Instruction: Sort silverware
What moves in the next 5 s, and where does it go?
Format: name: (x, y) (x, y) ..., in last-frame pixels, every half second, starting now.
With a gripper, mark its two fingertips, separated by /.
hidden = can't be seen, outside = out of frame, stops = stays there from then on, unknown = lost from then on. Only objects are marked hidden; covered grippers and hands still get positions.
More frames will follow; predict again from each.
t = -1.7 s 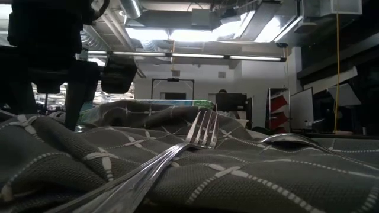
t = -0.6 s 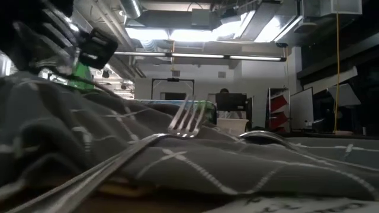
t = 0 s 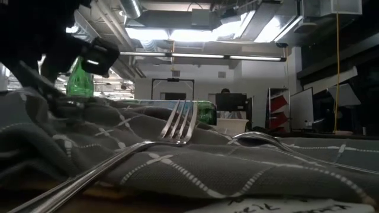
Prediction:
silver fork: (50, 90) (48, 94) (46, 99) (44, 102) (44, 102) (44, 102) (44, 102) (44, 102) (49, 104) (44, 94) (23, 75)
silver spoon: (68, 105) (67, 109) (65, 113) (64, 115) stops
robot's left gripper: (45, 96)/(39, 95) (39, 128)/(31, 127) (38, 128)/(28, 127) (39, 120)/(23, 119) (35, 123)/(22, 121) (34, 122)/(23, 121) (44, 119)/(14, 115) (39, 119)/(8, 116) (33, 118)/(25, 117) (8, 97)/(7, 97) outside

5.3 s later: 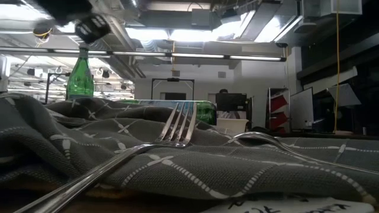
silver fork: (118, 161) (118, 161) (118, 161) (118, 161) (118, 161) (118, 161) (118, 161) (118, 161) (118, 161) (118, 162) (98, 139)
robot's left gripper: (64, 25)/(63, 25) (160, 71)/(160, 71) (164, 121)/(164, 121) (159, 127)/(158, 126) (134, 88)/(133, 85) (110, 38)/(106, 30) (87, 20)/(80, 10) (75, 13)/(65, 0) stops
robot's right gripper: outside outside outside outside/(219, 4) outside (189, 34)/(196, 45) (187, 54)/(195, 63) (185, 76)/(195, 83) (177, 82)/(188, 89) (190, 116)/(199, 120) (188, 113)/(189, 114)

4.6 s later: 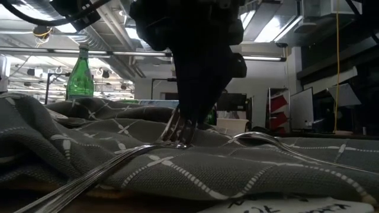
silver fork: (118, 162) (93, 133) (68, 104) (107, 70) (155, 71) (182, 91) (200, 105) hidden hidden hidden hidden
robot's left gripper: (77, 14)/(67, 2) (77, 14)/(67, 2) (78, 13)/(68, 1) (78, 13)/(68, 1) (85, 17)/(76, 7) (89, 19)/(80, 10) (89, 19)/(81, 10) (89, 19)/(81, 9) (99, 17)/(92, 6) (115, 25)/(105, 9) (122, 117)/(116, 111)
robot's right gripper: (190, 116)/(199, 120) (189, 113)/(190, 114) (144, 62)/(144, 63) (158, 45)/(158, 45) (185, 53)/(185, 53) (196, 78)/(196, 78) (207, 98)/(208, 98) (209, 107)/(217, 107) (210, 107)/(218, 107) (216, 89)/(223, 90) (249, 66)/(253, 69)

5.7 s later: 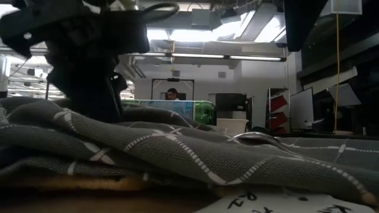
silver spoon: hidden hidden (130, 71) (158, 37) (173, 45) (176, 52) (177, 55) (181, 51) (182, 51) (185, 53) (187, 53)
robot's left gripper: (125, 134)/(121, 133) (122, 143)/(122, 143) (152, 86)/(153, 86) (184, 49)/(185, 48) (175, 52)/(176, 51) (171, 60)/(171, 59) (172, 60)/(172, 59) (175, 56)/(175, 55) (176, 54)/(176, 53) (184, 55)/(184, 55) (188, 54)/(189, 53)
robot's right gripper: (293, 44)/(293, 51) (294, 45)/(294, 51) (300, 47)/(298, 52) outside outside (248, 9)/(252, 10) (272, 8)/(277, 11) (232, 13)/(234, 21) (203, 31)/(205, 39) (200, 45)/(203, 52) (201, 49)/(204, 57)

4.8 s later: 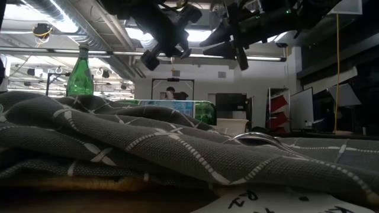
silver spoon: (186, 53) (188, 54) (191, 54) (194, 53) (195, 53) (196, 59) (196, 71) (195, 82) hidden hidden hidden
robot's left gripper: (187, 55)/(188, 54) (193, 54)/(194, 53) (199, 55)/(200, 54) (200, 53)/(201, 52) (203, 53)/(204, 52) (194, 47)/(197, 44) (163, 45)/(168, 42) (161, 49)/(165, 47) (158, 51)/(162, 49) stops
robot's right gripper: (200, 46)/(203, 54) (200, 47)/(203, 55) (197, 48)/(200, 56) (195, 49)/(198, 58) (196, 53)/(197, 53) (198, 56)/(198, 56) (209, 78)/(209, 78) (200, 99)/(200, 99) (194, 121)/(194, 121) (197, 125)/(196, 123) (215, 109)/(214, 108)

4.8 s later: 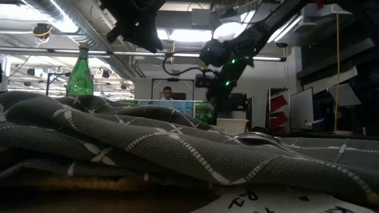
robot's left gripper: (157, 51)/(161, 49) (156, 51)/(161, 49) (154, 53)/(157, 52) (152, 56)/(155, 56) (152, 59)/(155, 59) stops
robot's right gripper: (203, 120)/(203, 117) (232, 96)/(234, 97) (282, 105)/(286, 105) (287, 126)/(293, 125) (269, 141)/(276, 141) (279, 147)/(286, 147) (294, 139)/(302, 138) (297, 136)/(307, 135) (310, 141)/(321, 141) (296, 141)/(306, 142) (302, 141)/(312, 142)

